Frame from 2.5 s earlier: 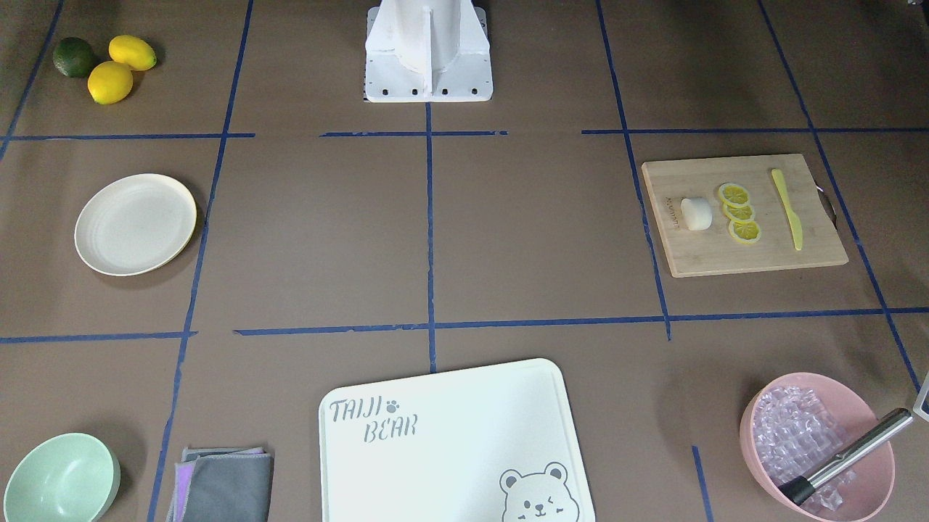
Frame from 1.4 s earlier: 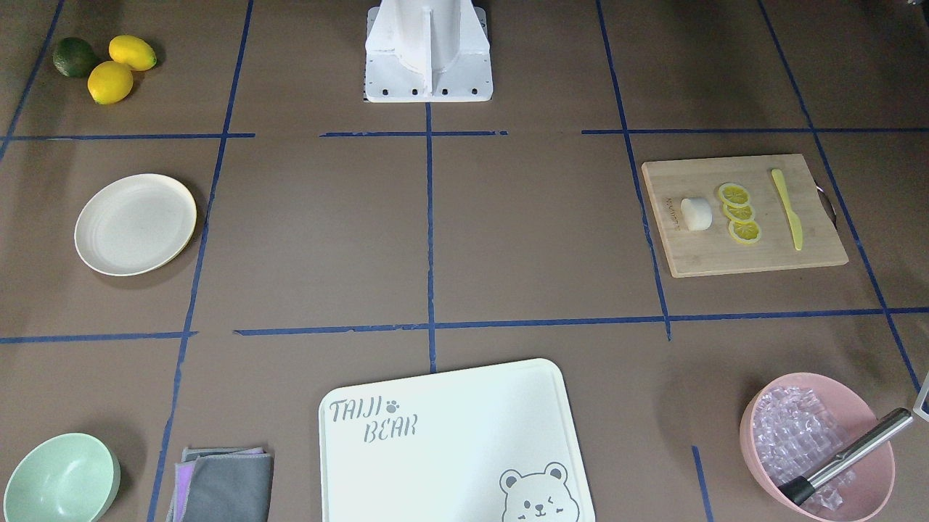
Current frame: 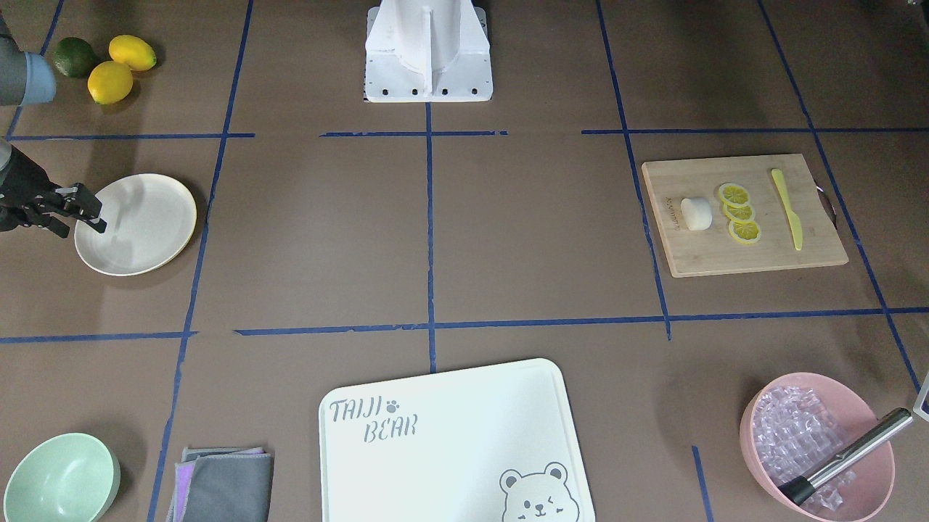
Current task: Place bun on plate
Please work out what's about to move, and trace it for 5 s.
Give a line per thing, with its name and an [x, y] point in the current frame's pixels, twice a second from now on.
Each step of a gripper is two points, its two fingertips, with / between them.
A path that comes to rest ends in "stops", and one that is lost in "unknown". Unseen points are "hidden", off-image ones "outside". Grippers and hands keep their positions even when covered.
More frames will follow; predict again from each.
round white plate: [135, 225] [156, 220] [177, 214] [263, 219] [331, 223] [371, 224] [411, 225] [431, 226] stops
robot's right gripper: [105, 230]/[66, 235] [94, 233]/[90, 234] [115, 224]/[113, 224] [195, 226]/[193, 226] [326, 229]/[324, 230] [378, 228]/[376, 228] [384, 230]/[361, 233] [309, 253]/[252, 256] [88, 272]/[17, 284] outside outside

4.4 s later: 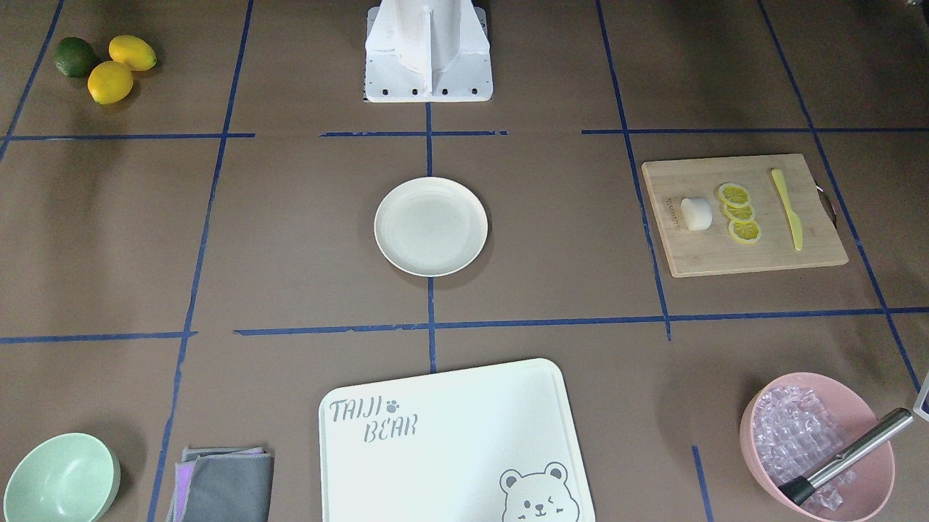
small white bun: [697, 213] [697, 213] [697, 213] [697, 213] [697, 213] [688, 213] [673, 212] [584, 213] [468, 220] [441, 222] [437, 223]
robot's left gripper: outside outside [910, 202]/[855, 195] [768, 212]/[721, 212] [718, 207]/[675, 208] [699, 209]/[677, 209] [675, 207]/[665, 207] [588, 207]/[576, 208] [462, 217]/[450, 219] [441, 220]/[423, 221] [464, 210]/[415, 212]

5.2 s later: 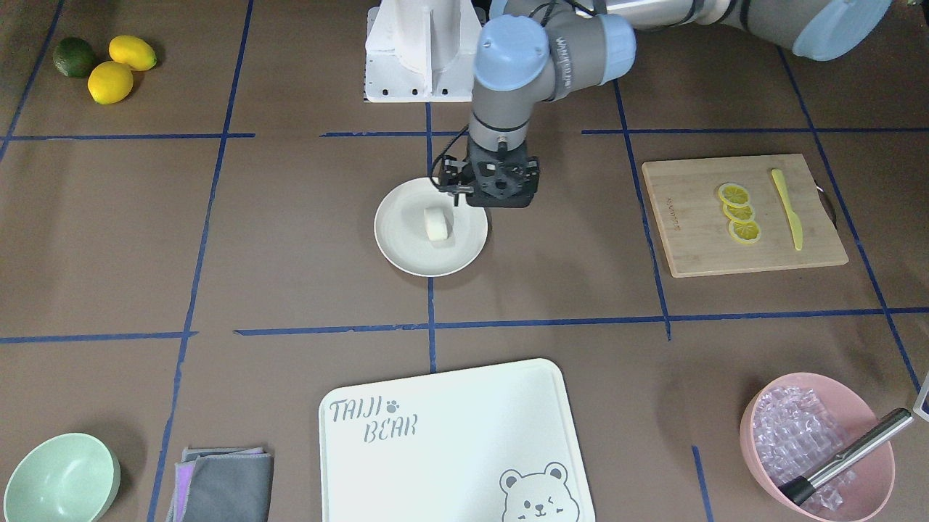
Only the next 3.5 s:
robot's left gripper: [507, 206]/[456, 205] [710, 214]/[654, 202] outside/[885, 190] outside outside stops

